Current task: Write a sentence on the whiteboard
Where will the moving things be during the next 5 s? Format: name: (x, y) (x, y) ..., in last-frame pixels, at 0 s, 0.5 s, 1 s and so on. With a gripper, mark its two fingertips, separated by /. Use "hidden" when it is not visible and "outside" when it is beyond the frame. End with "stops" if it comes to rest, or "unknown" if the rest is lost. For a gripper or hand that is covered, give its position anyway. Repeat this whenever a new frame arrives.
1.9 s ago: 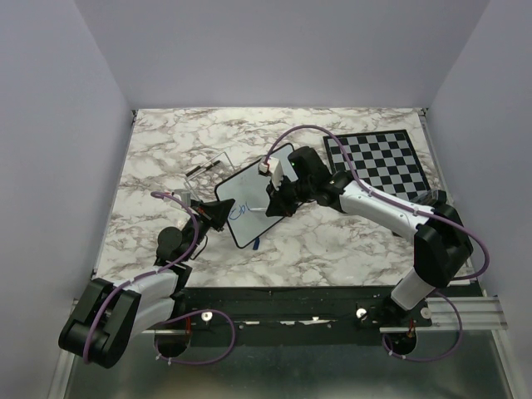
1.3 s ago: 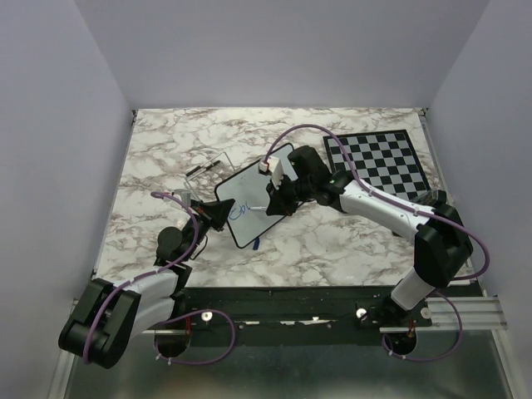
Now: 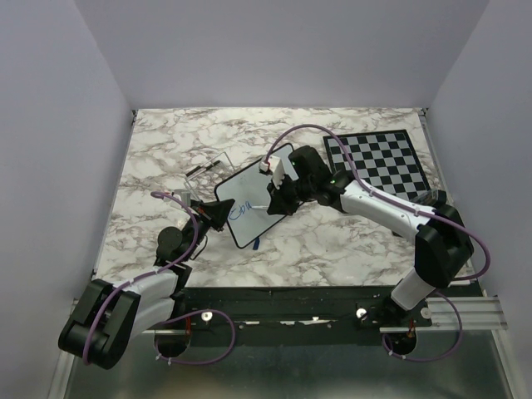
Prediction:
white marker pen: (263, 208) (271, 196) (269, 201) (270, 203) (270, 203) (269, 203) (267, 203) (265, 198) (266, 199) stops
robot's right gripper: (270, 209)/(271, 207) (276, 198)/(277, 197) (275, 204)/(275, 203) (276, 206)/(276, 204) (276, 206)/(276, 204) (277, 205)/(277, 204) (273, 205)/(273, 204) (271, 201)/(271, 200) (273, 205)/(273, 204) (274, 208)/(275, 207) (274, 203)/(275, 201)

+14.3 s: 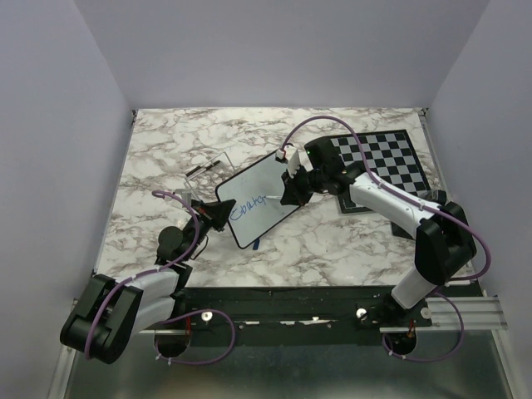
white marker pen: (278, 198) (278, 195) (278, 192) (275, 193) (275, 195) (277, 200) (279, 199) (288, 183) stops
robot's right gripper: (283, 200)/(284, 198) (285, 198)/(285, 197) (283, 195)/(284, 194) (280, 196)/(281, 195) (280, 199)/(281, 198) (282, 203)/(282, 202) (285, 201)/(286, 200) (293, 187)/(293, 186) stops

